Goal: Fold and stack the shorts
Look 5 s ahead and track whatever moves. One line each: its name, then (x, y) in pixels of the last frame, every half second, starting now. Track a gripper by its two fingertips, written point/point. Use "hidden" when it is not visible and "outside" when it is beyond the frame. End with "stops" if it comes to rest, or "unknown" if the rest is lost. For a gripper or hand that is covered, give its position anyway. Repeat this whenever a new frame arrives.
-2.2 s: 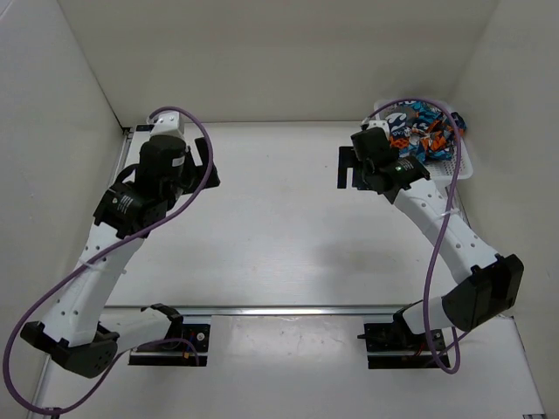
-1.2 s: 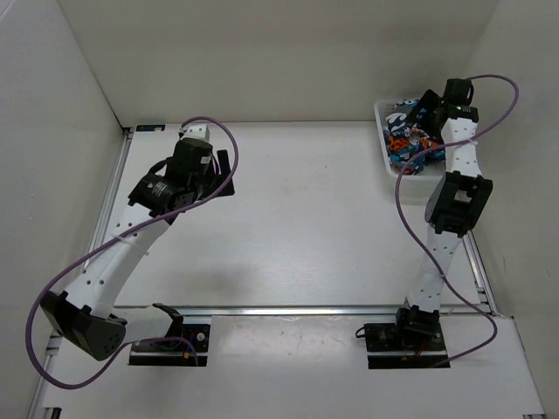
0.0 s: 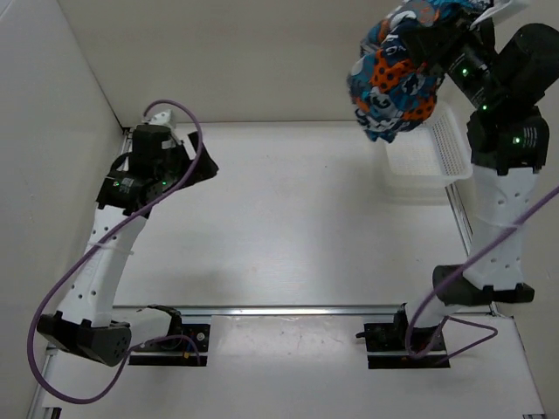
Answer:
blue and orange patterned shorts: (405, 63) (321, 172) (292, 215) (293, 215) (264, 168) (279, 195) (293, 214) (298, 216) (296, 191) (288, 167) (288, 177)
robot's left gripper: (187, 176)/(216, 166) (176, 166)/(202, 154) (235, 253)/(261, 247) (268, 252)/(268, 252) (259, 178)/(259, 178) (211, 164)/(240, 158) (222, 235)/(236, 232) (235, 288)/(259, 281) (249, 239)/(249, 239) (194, 117)/(194, 117) (193, 248)/(217, 236)
robot's right gripper: (402, 32)/(402, 32) (335, 155)/(358, 162) (353, 223)/(376, 232) (339, 234)/(353, 240) (321, 178)/(321, 178) (354, 179)/(354, 179) (364, 230)/(364, 230) (366, 230)/(366, 230) (366, 220)/(366, 220) (370, 116)/(370, 116) (361, 243)/(387, 252)

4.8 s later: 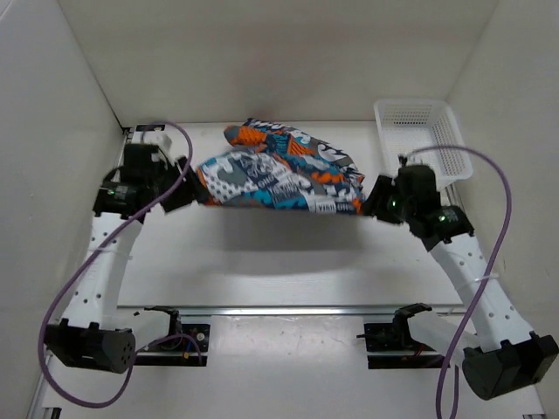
blue and orange patterned shorts: (281, 172) (297, 183) (300, 186) (300, 184) (294, 159) (276, 161) (266, 220) (274, 242) (273, 221) (278, 228) (289, 248)
robot's left gripper: (191, 202)/(210, 193) (198, 241)/(214, 231) (213, 248)/(234, 232) (228, 227)/(228, 227) (216, 166)/(216, 166) (142, 121)/(142, 121) (88, 158)/(88, 158) (191, 132)/(191, 132) (204, 131)/(204, 131) (219, 189)/(219, 189) (233, 271)/(233, 271)
robot's right gripper: (361, 206)/(376, 210) (363, 242)/(383, 254) (359, 238)/(374, 255) (362, 229)/(364, 231) (378, 170)/(378, 170) (407, 135)/(407, 135) (421, 171)/(421, 171) (377, 178)/(377, 178) (352, 168)/(352, 168) (362, 180)/(362, 180) (376, 223)/(376, 223)

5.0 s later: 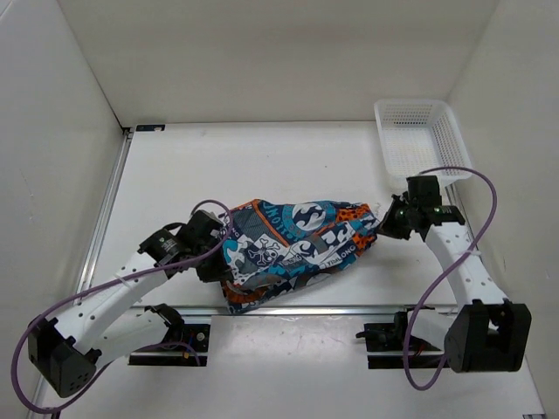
blue and orange patterned shorts: (290, 250) (290, 251) (288, 250) (289, 244) (286, 237) (284, 237) (280, 235) (259, 234) (249, 242) (246, 238) (245, 235)
robot's left gripper: (232, 277)/(232, 277) (217, 273)/(243, 261) (210, 266)/(231, 253) (222, 246)/(235, 239) (195, 230)/(217, 220) (215, 234)/(215, 234) (218, 232)/(218, 232) (218, 232)/(218, 232) (218, 232)/(218, 232) (216, 231)/(216, 231) (184, 204)/(188, 201)
robot's right gripper: (377, 230)/(377, 230) (368, 234)/(389, 245) (362, 226)/(384, 235) (358, 230)/(377, 238) (358, 232)/(375, 239) (366, 237)/(366, 237) (358, 223)/(358, 223) (276, 198)/(276, 198) (240, 220)/(240, 220) (211, 220)/(228, 216) (231, 215)/(238, 213)

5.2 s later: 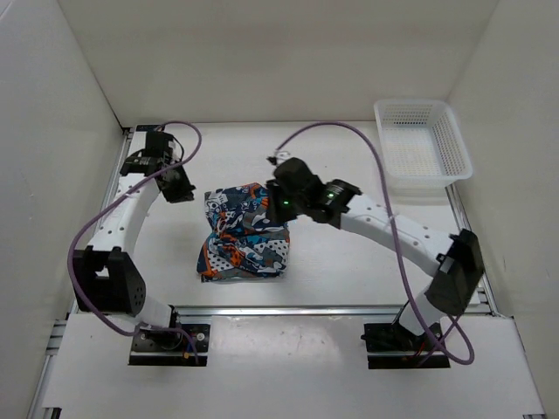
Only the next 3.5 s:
blue and orange patterned shorts: (245, 234) (245, 234) (245, 232) (235, 229) (230, 227) (231, 232) (240, 235) (245, 237)
robot's left gripper: (192, 198)/(193, 198) (212, 234)/(236, 228) (228, 229)/(228, 229) (209, 213)/(209, 213) (202, 220)/(202, 220) (198, 224)/(198, 224) (213, 231)/(217, 230) (193, 218)/(219, 209)
robot's right gripper: (267, 214)/(269, 214) (276, 241)/(299, 242) (278, 239)/(278, 239) (265, 226)/(284, 226) (261, 236)/(276, 237) (264, 240)/(264, 240) (280, 245)/(305, 244) (329, 200)/(360, 204)

